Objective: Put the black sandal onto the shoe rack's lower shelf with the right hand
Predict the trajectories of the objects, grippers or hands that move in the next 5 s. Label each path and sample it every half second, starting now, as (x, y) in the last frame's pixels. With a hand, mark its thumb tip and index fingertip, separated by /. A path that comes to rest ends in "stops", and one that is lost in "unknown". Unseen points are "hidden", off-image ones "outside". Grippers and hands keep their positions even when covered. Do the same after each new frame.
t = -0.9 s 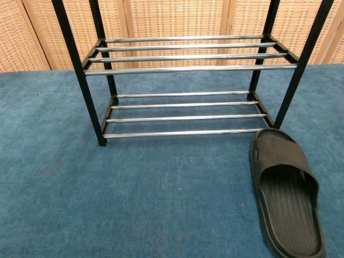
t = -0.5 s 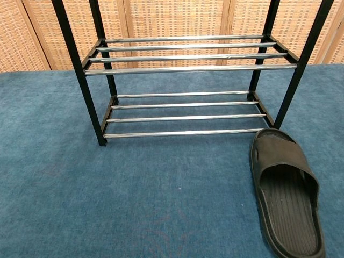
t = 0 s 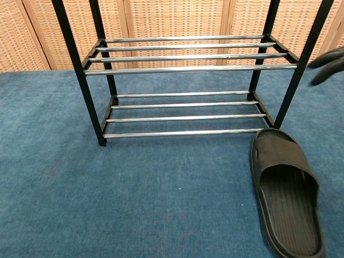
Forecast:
black sandal: (286, 192) (286, 192) (288, 194) (309, 203) (336, 214) (339, 220) (339, 220) (339, 220) (338, 220) (334, 219) (332, 217)
right robot hand: (343, 99)/(311, 84) (254, 117)/(216, 131) (260, 134)/(236, 148) (292, 151)/(271, 162) (336, 169)/(329, 172) (343, 150)/(312, 139) (343, 183)/(299, 171) (343, 210)/(296, 199) (343, 215)/(295, 203) (343, 210)/(287, 198) (343, 208)/(281, 198)

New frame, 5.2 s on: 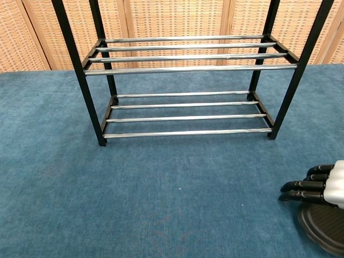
black sandal: (332, 216) (329, 210) (297, 201) (245, 192) (225, 149) (214, 130) (213, 104) (215, 99) (220, 98) (206, 106) (206, 106)
right robot hand: (342, 207)/(279, 199) (340, 207)/(284, 207) (311, 217)/(247, 216) (266, 237)/(192, 233) (240, 186)/(180, 190) (227, 164)/(174, 169) (224, 138)/(176, 141) (225, 131)/(178, 133) (233, 123)/(186, 126) (221, 129)/(171, 137) (242, 151)/(182, 147)

